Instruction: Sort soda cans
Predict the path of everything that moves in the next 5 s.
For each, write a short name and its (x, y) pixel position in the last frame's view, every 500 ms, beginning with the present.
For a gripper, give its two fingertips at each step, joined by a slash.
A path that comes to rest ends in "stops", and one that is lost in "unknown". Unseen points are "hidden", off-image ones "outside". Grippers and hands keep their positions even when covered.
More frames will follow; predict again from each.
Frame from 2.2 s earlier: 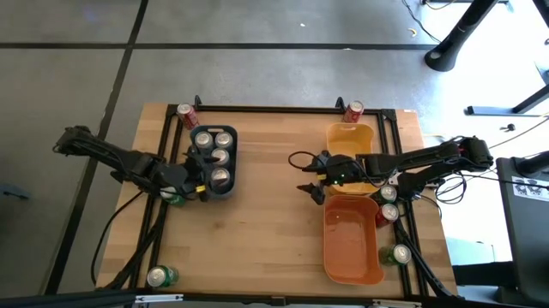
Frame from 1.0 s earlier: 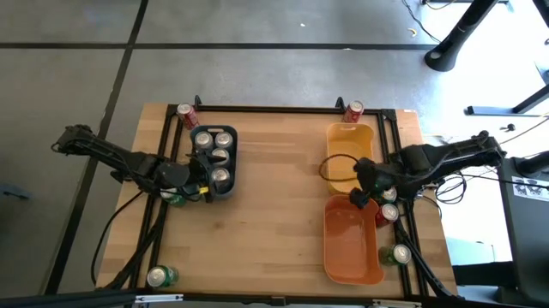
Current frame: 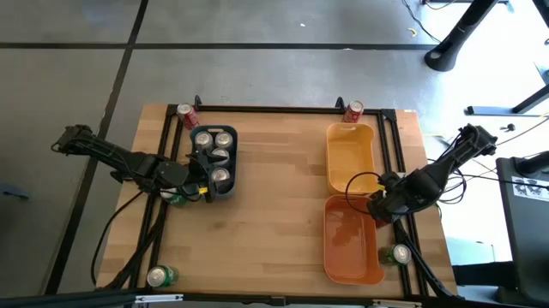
red soda can: (386, 216) (386, 216) (386, 216) (386, 216) (383, 216) (376, 217) (369, 217) (356, 210) hidden hidden hidden
robot's right gripper: (379, 212)/(397, 206) (377, 214)/(396, 207) (377, 218)/(395, 211) (379, 220)/(394, 213) (380, 220)/(395, 214) (387, 222)/(402, 215) (375, 220)/(389, 213) (356, 215)/(368, 203) (352, 217)/(362, 203) stops

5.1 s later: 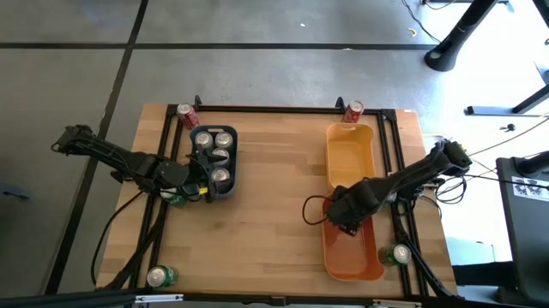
red soda can: (353, 113) (353, 113) hidden hidden (353, 113) (353, 113) (353, 113) (346, 124) (339, 139) (331, 153) (331, 188)
robot's left gripper: (228, 159)/(234, 178) (228, 159)/(234, 178) (229, 157)/(235, 177) (227, 149)/(235, 168) stops
robot's right gripper: (352, 220)/(362, 201) (334, 179)/(349, 162) (338, 119)/(356, 107) (346, 96)/(365, 90) (347, 101)/(365, 97) (345, 112)/(363, 108) (348, 114)/(361, 111) (352, 109)/(366, 105) (348, 111)/(362, 104) (334, 146)/(347, 137) (334, 189)/(347, 179)

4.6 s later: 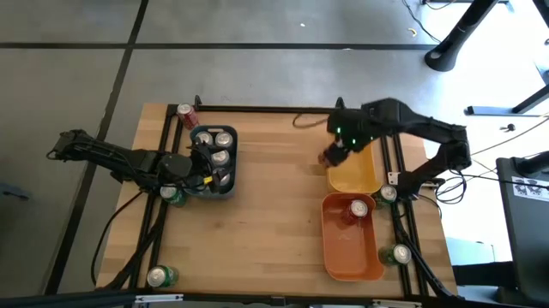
red soda can: (329, 156) (331, 196) (334, 200) hidden hidden hidden (337, 204) stops
robot's left gripper: (227, 149)/(235, 167) (227, 148)/(235, 167) (227, 149)/(235, 167) (227, 149)/(235, 167) (227, 148)/(235, 167) (227, 148)/(235, 167) (211, 126)/(224, 141) (186, 104)/(204, 110) (184, 103)/(202, 108) (187, 98)/(203, 107) (185, 98)/(204, 106)
robot's right gripper: (333, 155)/(346, 146) (336, 195)/(349, 184) (341, 204)/(355, 193) (335, 210)/(345, 197) (336, 212)/(344, 196) (338, 214)/(348, 194) (303, 189)/(313, 167) (282, 164)/(288, 144) (284, 160)/(290, 142) (281, 164)/(287, 146) (280, 169)/(286, 150)

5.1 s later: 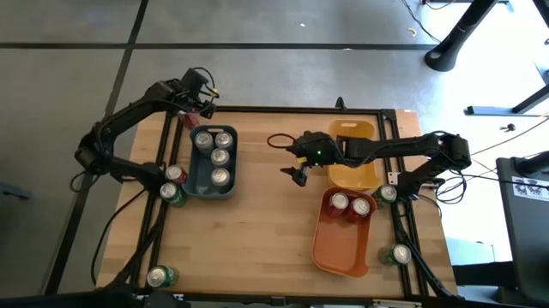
red soda can: (188, 116) (188, 116) (188, 116) (188, 116) (188, 117) (189, 118) (189, 119) (190, 121) (198, 123) (218, 125) (238, 128)
robot's left gripper: (185, 99)/(205, 107) (185, 100)/(203, 108) (181, 101)/(196, 113) (181, 100)/(195, 114) (183, 103)/(195, 117) (183, 104)/(193, 119) (187, 111)/(197, 125) (187, 115)/(197, 126) (189, 111)/(198, 122) (197, 92)/(207, 104) (224, 106)/(231, 120)
robot's right gripper: (280, 170)/(286, 151) (279, 172)/(285, 154) (277, 178)/(283, 159) (275, 180)/(281, 162) (275, 180)/(280, 162) (275, 180)/(280, 162) (275, 180)/(280, 162) (275, 180)/(280, 162) (275, 180)/(280, 162) (281, 174)/(287, 155) (301, 177)/(307, 159)

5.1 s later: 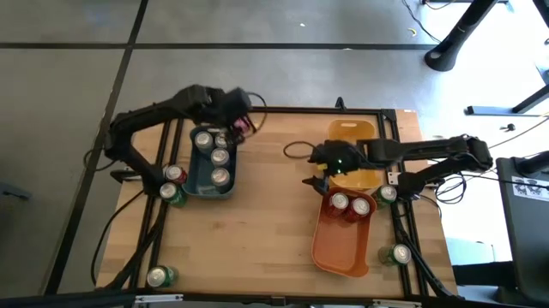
red soda can: (242, 128) (255, 166) hidden hidden hidden hidden hidden hidden (252, 214) stops
robot's left gripper: (231, 113)/(238, 128) (251, 149)/(255, 166) (251, 185)/(253, 201) (251, 196)/(253, 212) (254, 201)/(256, 217) (262, 204)/(264, 218) (264, 204)/(266, 219) (267, 202)/(270, 217) (257, 198)/(259, 215) (226, 187)/(230, 205) (209, 190)/(213, 205)
robot's right gripper: (302, 181)/(308, 163) (295, 204)/(299, 184) (281, 214)/(285, 195) (268, 213)/(268, 212) (265, 212)/(266, 211) (264, 215)/(264, 215) (264, 215)/(264, 214) (264, 214)/(264, 214) (266, 210)/(267, 210) (257, 212)/(257, 211) (236, 218)/(238, 195)

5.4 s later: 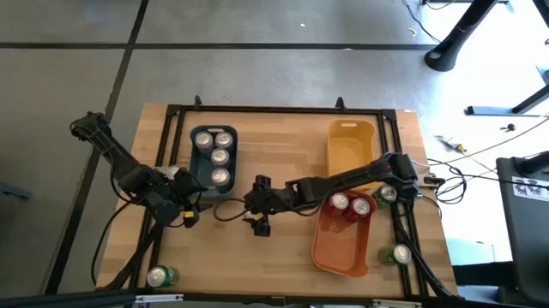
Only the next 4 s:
robot's right gripper: (243, 220)/(244, 199) (247, 222)/(249, 202) (247, 223)/(249, 204) (248, 225)/(251, 206) (247, 225)/(250, 207) (253, 234)/(253, 213) (251, 234)/(252, 211) (250, 231)/(250, 212) (258, 227)/(259, 209)

